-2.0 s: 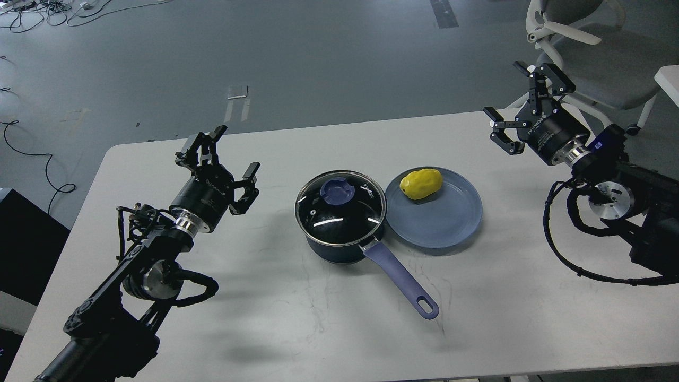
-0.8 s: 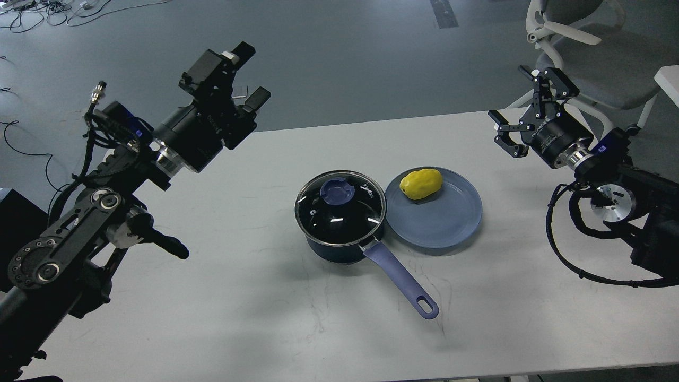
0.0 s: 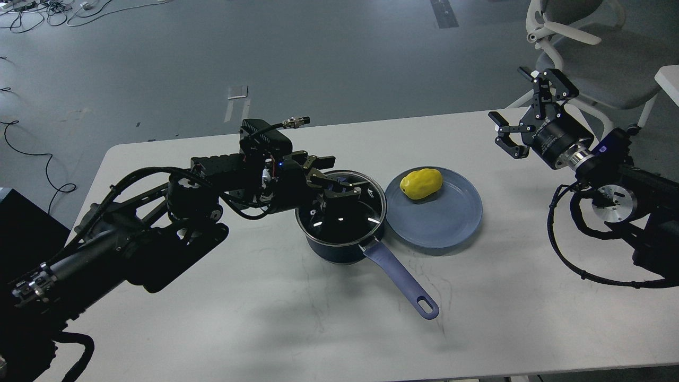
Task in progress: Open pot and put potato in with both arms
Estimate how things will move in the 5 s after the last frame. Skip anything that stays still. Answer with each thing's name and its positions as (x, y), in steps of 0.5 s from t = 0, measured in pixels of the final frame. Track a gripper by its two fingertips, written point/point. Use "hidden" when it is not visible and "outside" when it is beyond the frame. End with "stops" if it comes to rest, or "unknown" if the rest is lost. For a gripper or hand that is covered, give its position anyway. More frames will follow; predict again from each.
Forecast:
glass lid with blue knob: (341, 208) (341, 208) (345, 205) (295, 182) (225, 211) (215, 240) (217, 248) stops
robot's left gripper: (370, 193)/(340, 169) (368, 211)/(342, 190) (364, 196)/(357, 190) (309, 170)/(302, 164) (233, 203)/(225, 199) (230, 233)/(222, 230) (236, 242)/(207, 233) (239, 197)/(211, 193) (192, 28)/(202, 70) outside/(174, 30) outside/(182, 26)
robot's right gripper: (519, 69)/(490, 111) (519, 70)/(490, 112) (518, 71)/(490, 112) (516, 74)/(488, 116) (515, 77)/(487, 119) (516, 77)/(488, 118) (516, 77)/(488, 118) (515, 77)/(488, 119) (511, 62)/(483, 105) (451, 48)/(476, 71) (430, 151)/(462, 127)

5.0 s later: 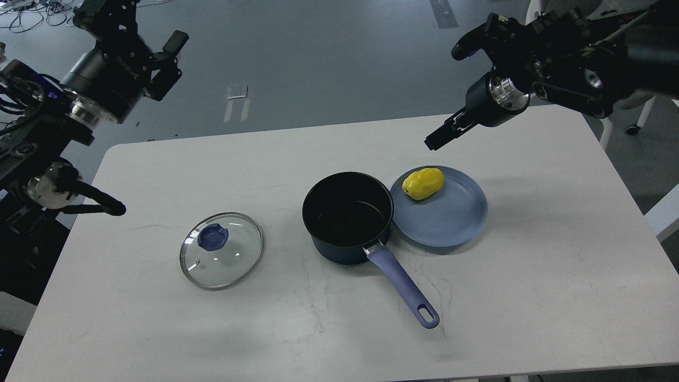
robot's left gripper: outside/(182, 26) outside/(187, 31) outside/(190, 37) outside/(190, 41) stops
robot's right gripper: (431, 151)/(463, 127) (425, 189)/(453, 162) (419, 195)/(449, 173) (424, 191)/(454, 169) (429, 189)/(459, 168) (425, 191)/(456, 171) (426, 195)/(457, 176) (421, 195)/(452, 177) (416, 193)/(447, 176) (416, 192)/(446, 176) (426, 192)/(435, 187)

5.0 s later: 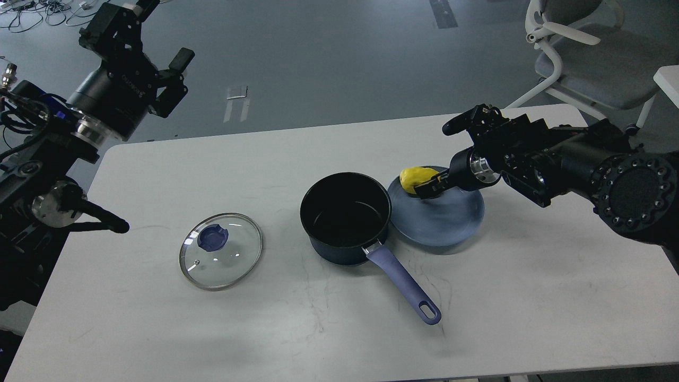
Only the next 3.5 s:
yellow potato: (420, 181) (417, 179) (393, 177) (378, 150) (349, 156) (344, 183) (344, 211) (349, 230)
robot's right gripper: (425, 192)/(434, 187) (424, 193)/(434, 188) (397, 193)/(407, 187) (403, 158)/(414, 152) (347, 184)/(357, 176) (352, 192)/(370, 179) (344, 196)/(374, 177) (320, 65)/(349, 90)

